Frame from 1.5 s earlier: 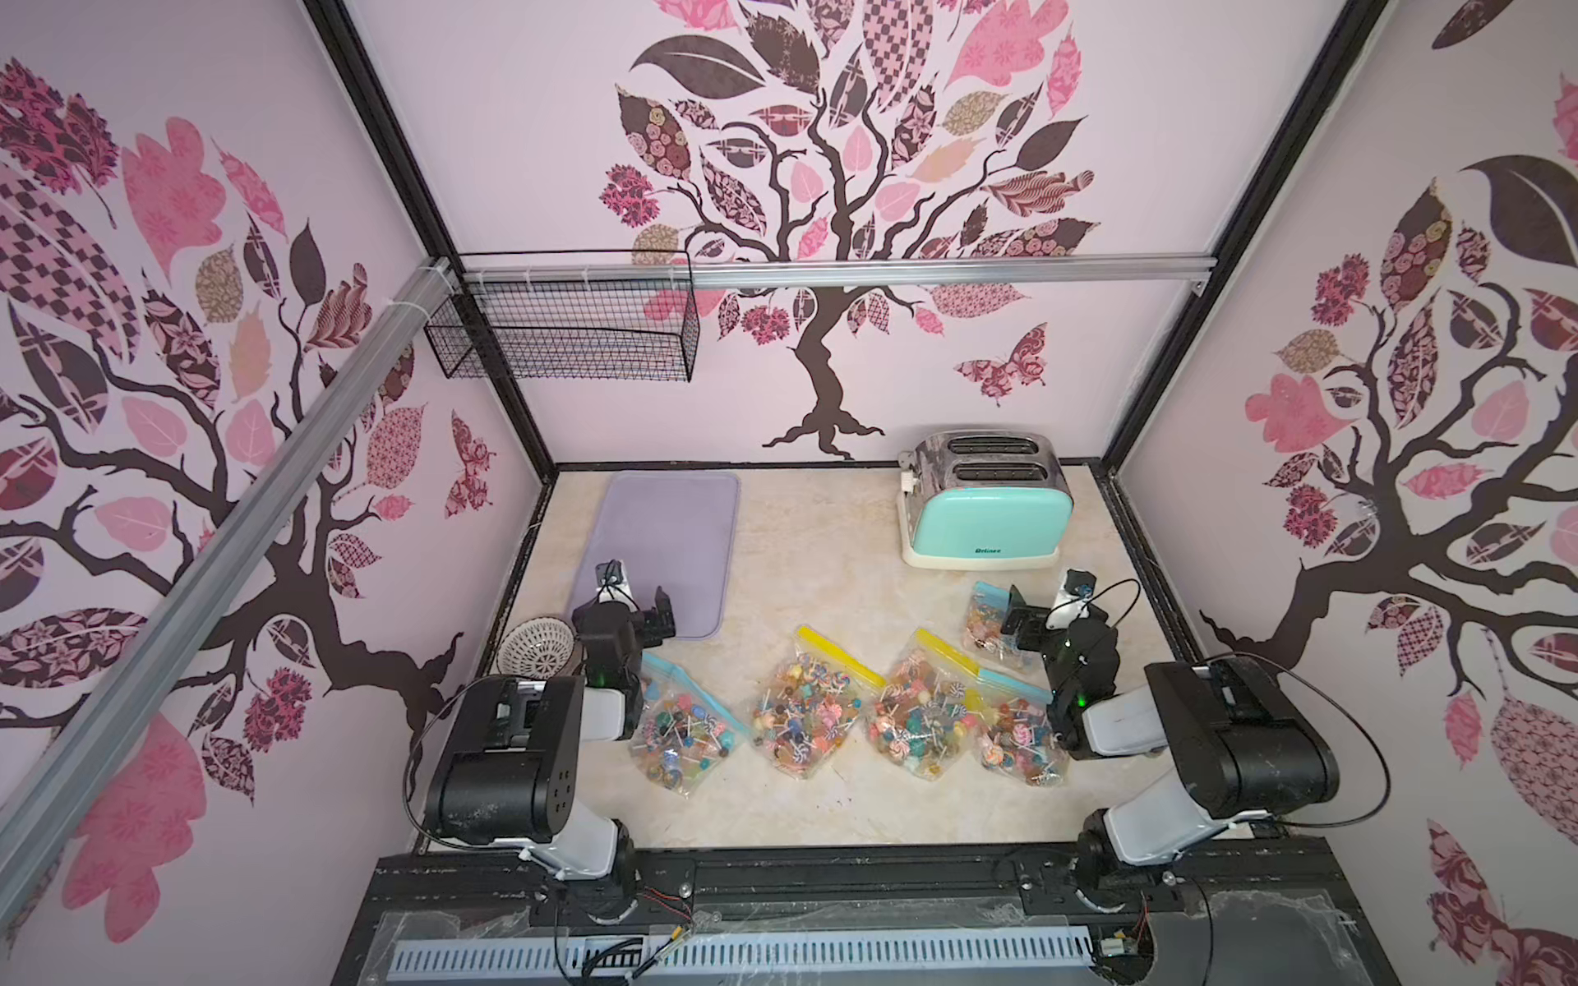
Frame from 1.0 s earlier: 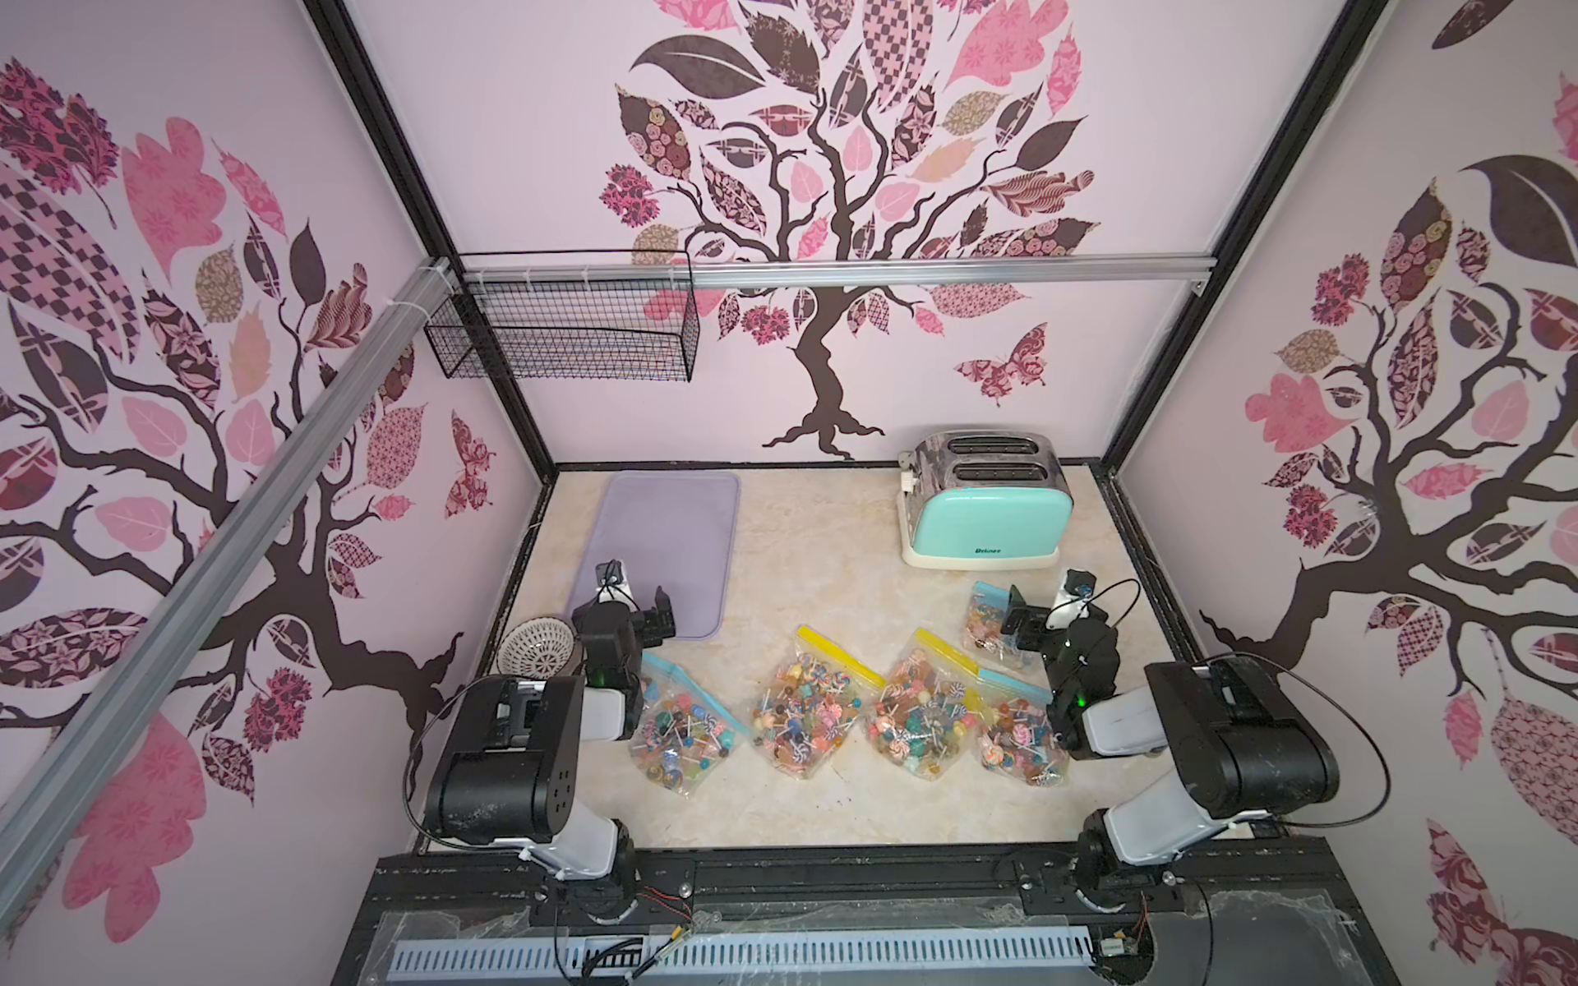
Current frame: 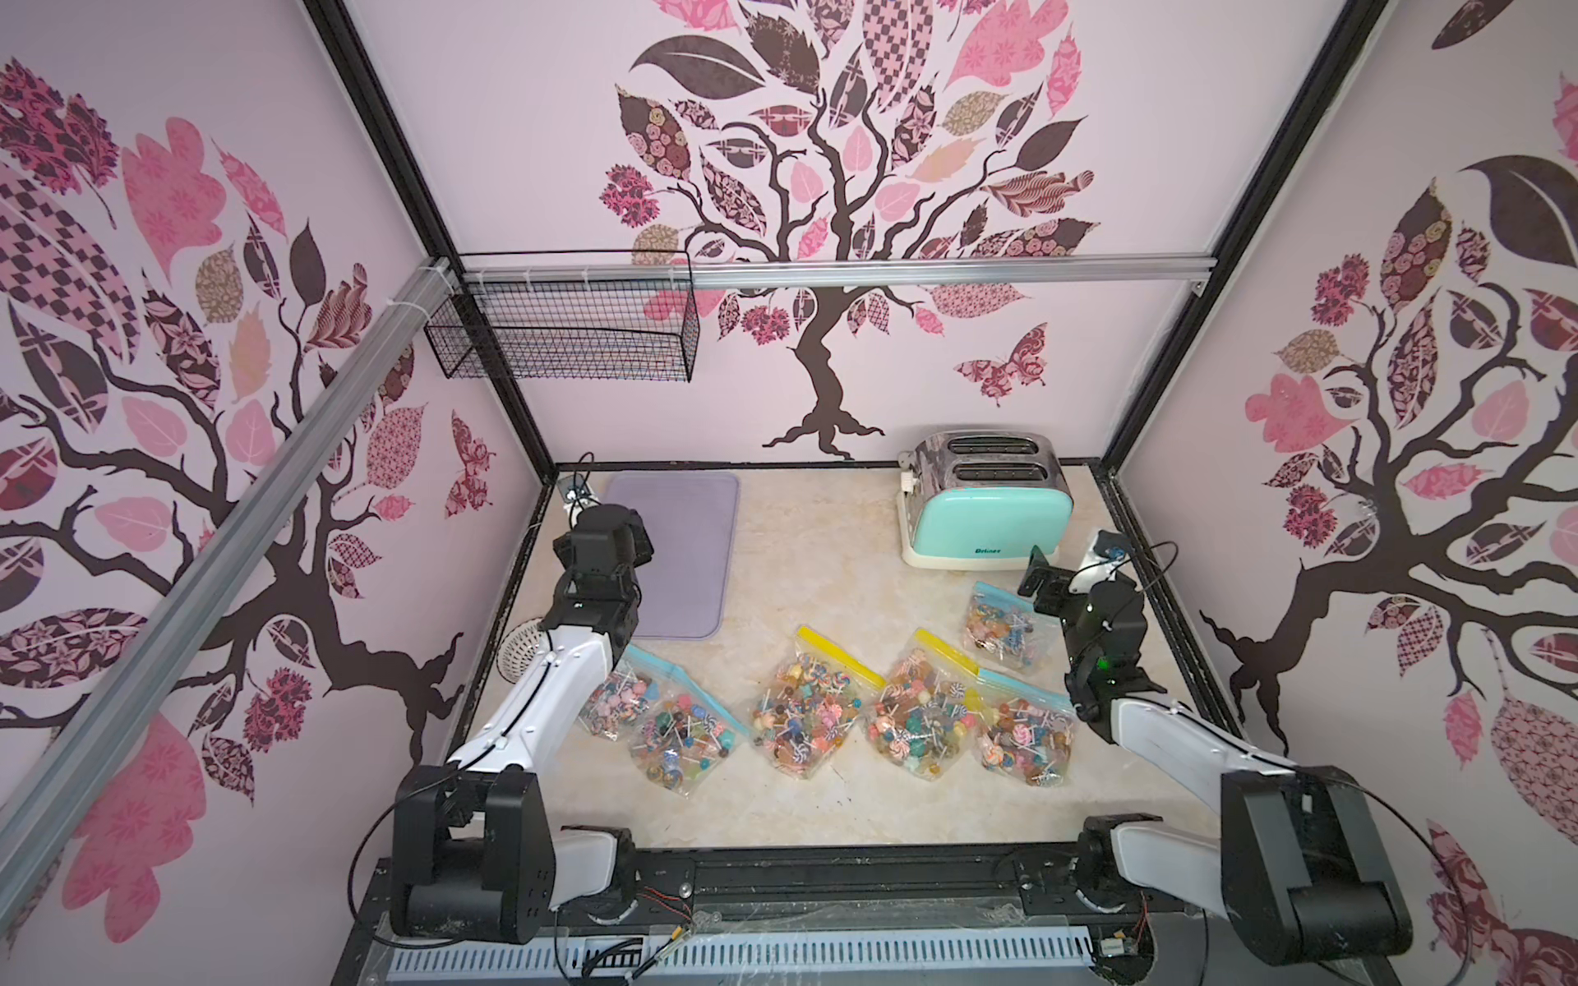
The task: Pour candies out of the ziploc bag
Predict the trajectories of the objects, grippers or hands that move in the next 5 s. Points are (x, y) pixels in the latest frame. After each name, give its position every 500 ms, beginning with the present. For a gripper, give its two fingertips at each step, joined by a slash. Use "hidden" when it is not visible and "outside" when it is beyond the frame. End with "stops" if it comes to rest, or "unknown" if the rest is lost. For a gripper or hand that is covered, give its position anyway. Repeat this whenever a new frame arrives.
lavender plastic tray: (656, 550) (655, 550) (654, 550) (653, 550) (654, 550) (667, 555) (697, 569) (720, 579) stops
robot's left gripper: (579, 531)/(624, 513) (677, 535)/(714, 532) (709, 574)/(733, 577) (713, 580)/(729, 581) (718, 577)/(719, 577) (745, 597)/(746, 597) (762, 632)/(764, 633) (754, 615)/(773, 628) (656, 607)/(657, 606) (634, 661)/(642, 653) (636, 667)/(648, 653)
robot's right gripper: (1033, 549)/(1095, 562) (1018, 506)/(1079, 519) (1008, 541)/(1056, 549) (1003, 550)/(1050, 557) (1003, 550)/(1050, 557) (1006, 548)/(1052, 556) (994, 555)/(1039, 564) (989, 560)/(1034, 568) (981, 563)/(1026, 570) (969, 570)/(1013, 575) (960, 576)/(1004, 581)

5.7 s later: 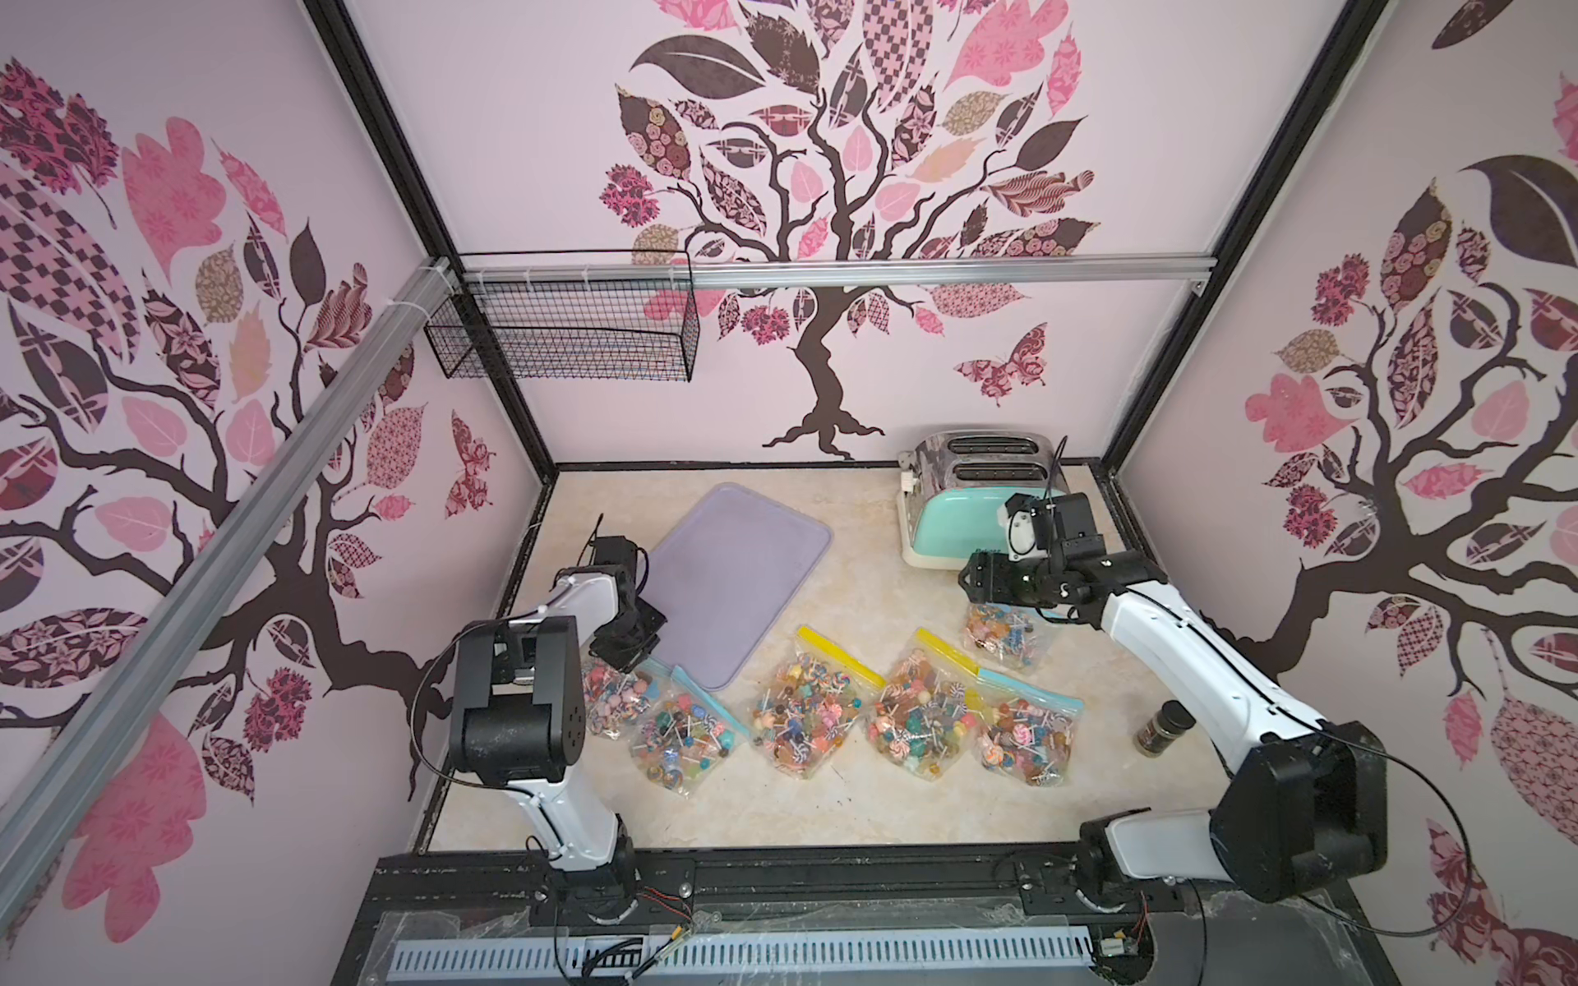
lavender plastic tray: (722, 579) (730, 571) (738, 564) (743, 561) (747, 560) (779, 572) (792, 569) stops
robot's left gripper: (644, 654)/(647, 651) (644, 636)/(645, 634) (632, 599)/(634, 598) (635, 576)/(637, 576) (639, 571)/(641, 571) (672, 569)/(674, 570) (688, 561)/(689, 562) (687, 562)/(705, 563) (675, 534)/(715, 536) (717, 608)/(718, 608) (736, 741)/(738, 741)
robot's right gripper: (958, 579)/(1001, 583) (932, 591)/(975, 590) (859, 575)/(892, 569) (838, 553)/(864, 549) (850, 558)/(856, 558) (885, 587)/(887, 587) (900, 588)/(902, 588) (901, 587)/(904, 587) (884, 582)/(917, 582) (892, 588)/(927, 586) (887, 714)/(904, 708)

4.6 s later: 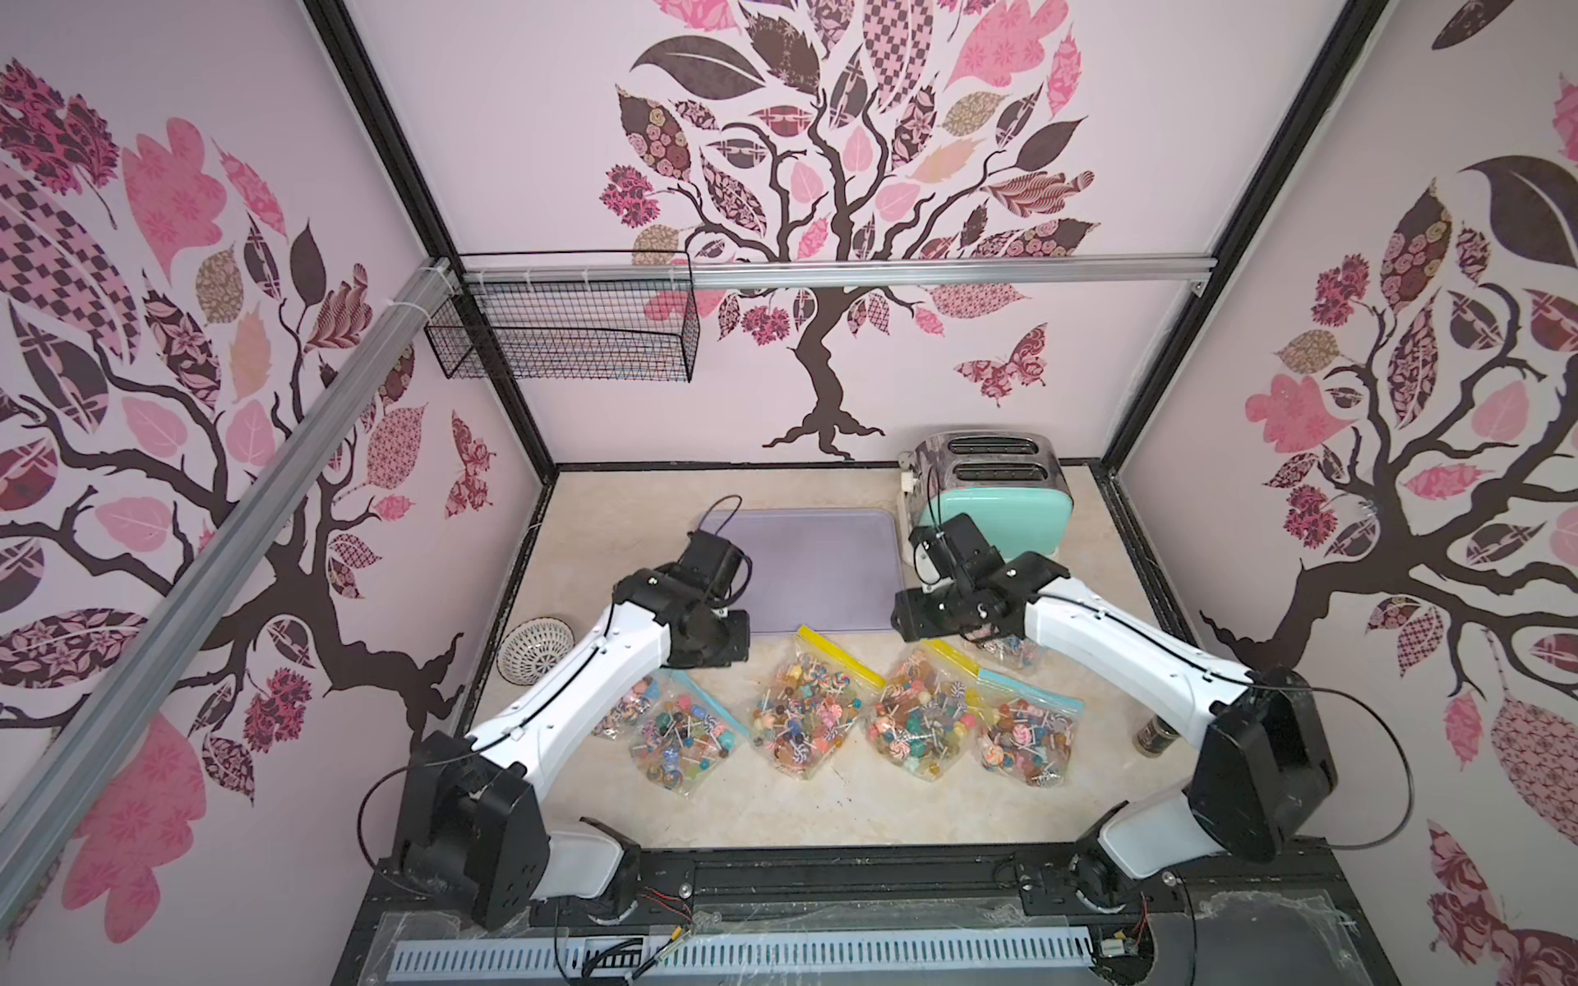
robot's left gripper: (727, 650)/(729, 650) (741, 752)/(743, 752) (768, 742)/(769, 742) (748, 718)/(750, 717) (714, 700)/(715, 699) (707, 685)/(717, 682) (786, 741)/(788, 742) (776, 781)/(778, 780) (739, 737)/(741, 737) (715, 747)/(731, 745) (808, 736)/(823, 736)
robot's right gripper: (891, 622)/(922, 618) (889, 722)/(903, 717) (872, 757)/(876, 755) (845, 762)/(848, 760) (832, 706)/(837, 704) (831, 662)/(858, 654) (828, 683)/(849, 676) (834, 687)/(852, 683) (837, 714)/(849, 712) (865, 701)/(878, 699) (892, 644)/(910, 641)

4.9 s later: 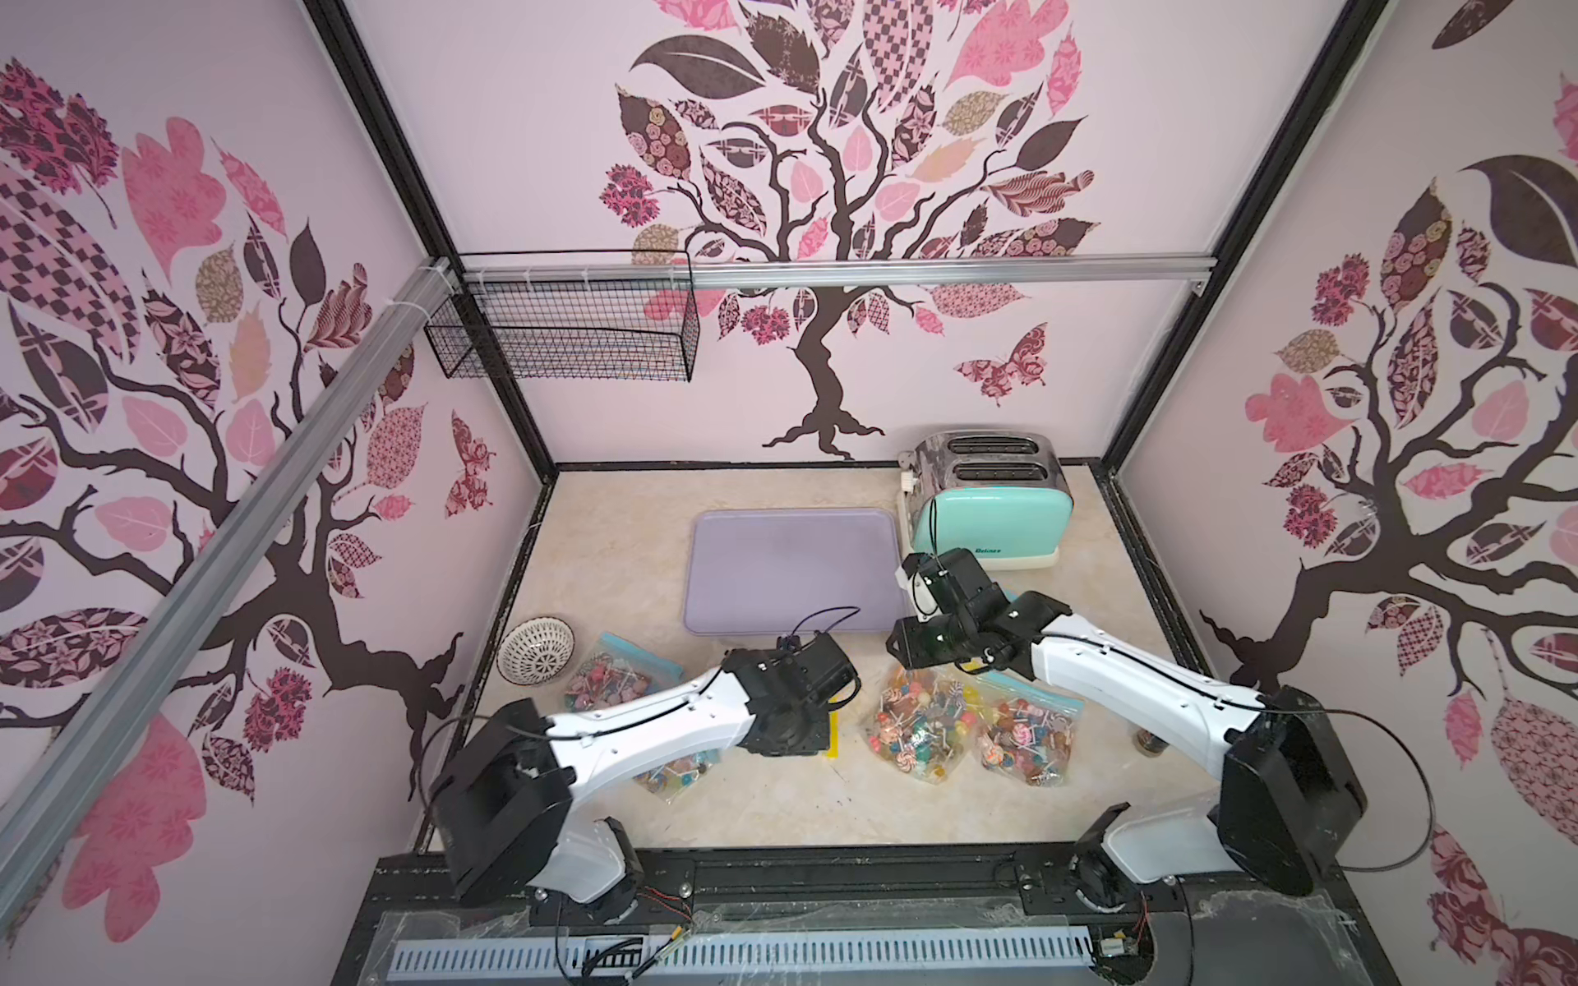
robot's left gripper: (793, 739)/(809, 738) (820, 720)/(842, 720) (817, 716)/(834, 716) (820, 717)/(836, 717) (824, 716)/(829, 717) (822, 714)/(836, 715) (815, 696)/(832, 696) (822, 702)/(842, 703) stops

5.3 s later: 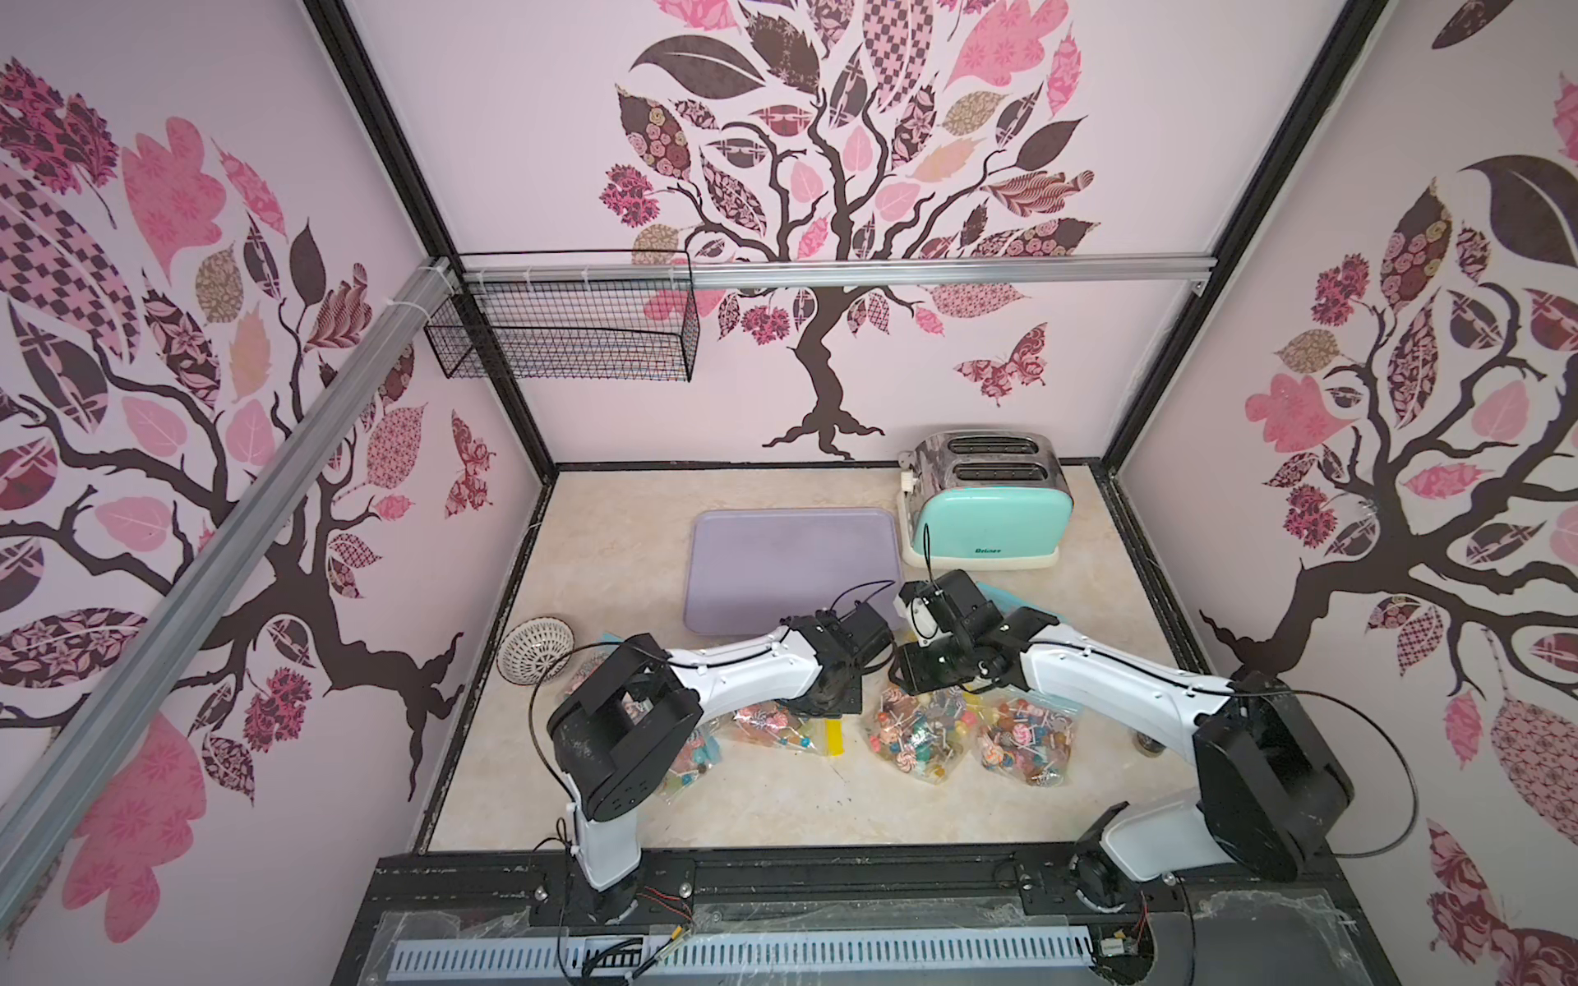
robot's right gripper: (890, 677)/(909, 673) (848, 699)/(863, 697) (839, 707)/(850, 707) (832, 704)/(842, 704) (827, 701)/(834, 702) (822, 699)/(828, 700) stops

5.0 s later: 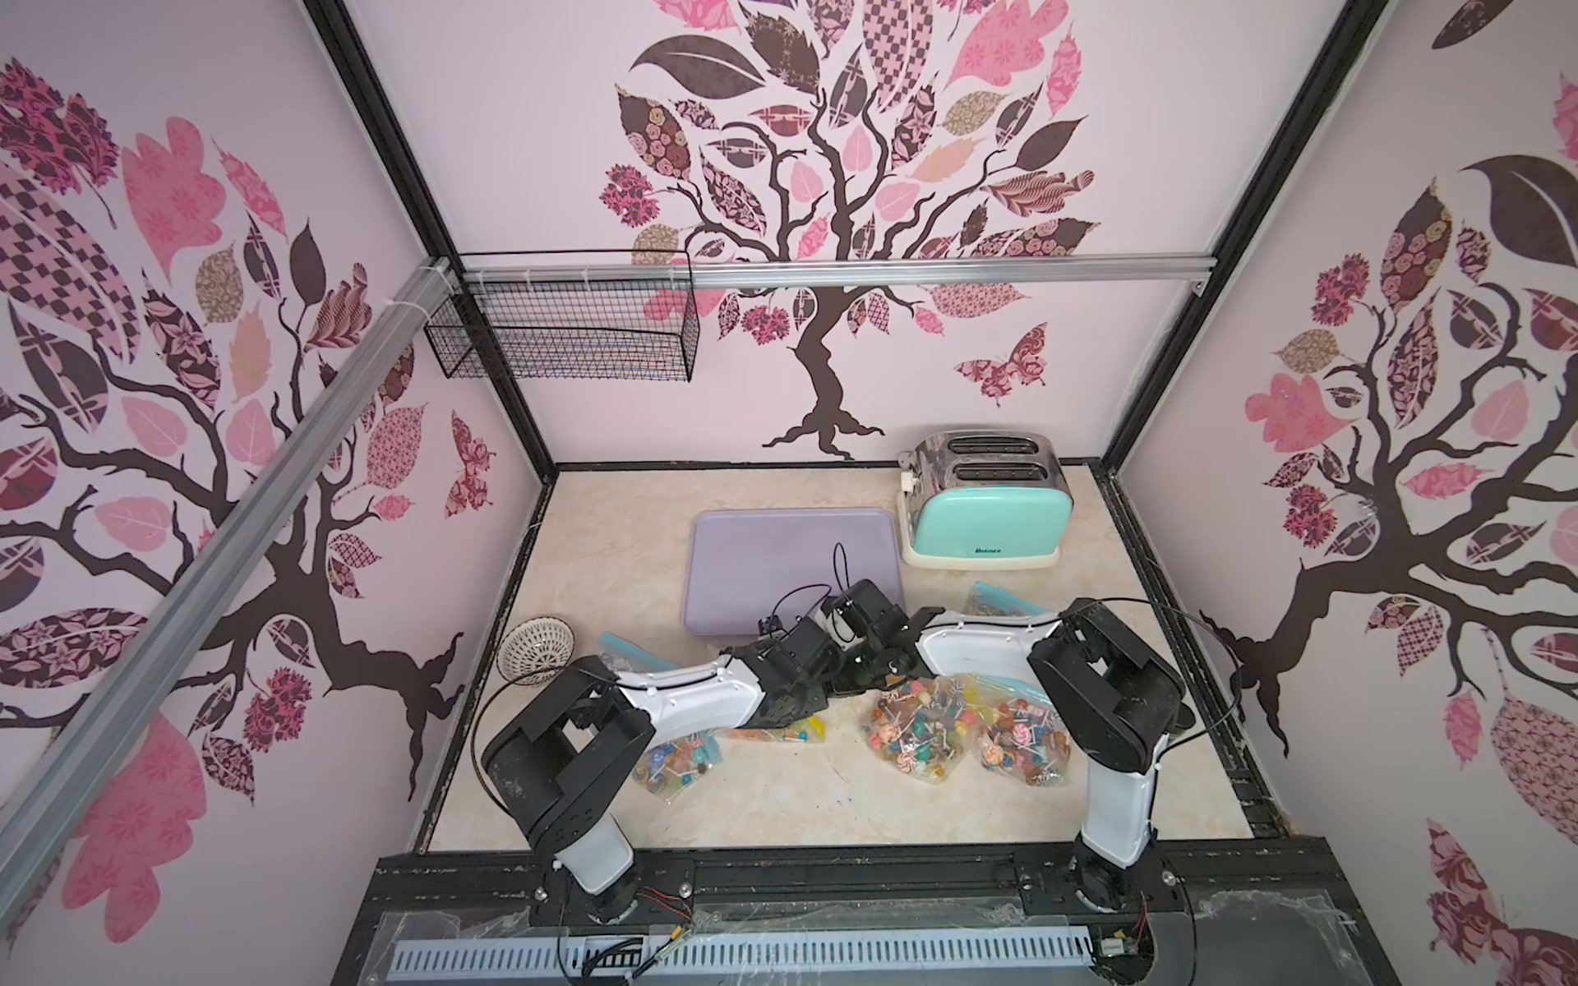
yellow-zip bag of candies: (774, 698) (774, 688) (782, 685) (786, 686) (786, 689) (786, 691) (784, 692) (786, 693) (786, 693) (793, 652) (800, 601)
robot's left gripper: (799, 701)/(801, 700) (810, 668)/(812, 667) (802, 665)/(804, 665) (817, 675)/(819, 675) (823, 679)/(825, 679) (727, 649)/(788, 641) (706, 673)/(760, 651) (722, 691)/(763, 672) (741, 683)/(747, 680) (742, 673)/(744, 673) (748, 627)/(749, 626)
robot's right gripper: (820, 690)/(821, 690) (831, 682)/(832, 682) (848, 676)/(865, 675) (843, 647)/(872, 661) (808, 657)/(829, 682) (812, 670)/(820, 679) (821, 686)/(822, 686) (822, 687)/(823, 688) (822, 686)/(822, 687) (815, 665)/(816, 665) (814, 603)/(814, 604)

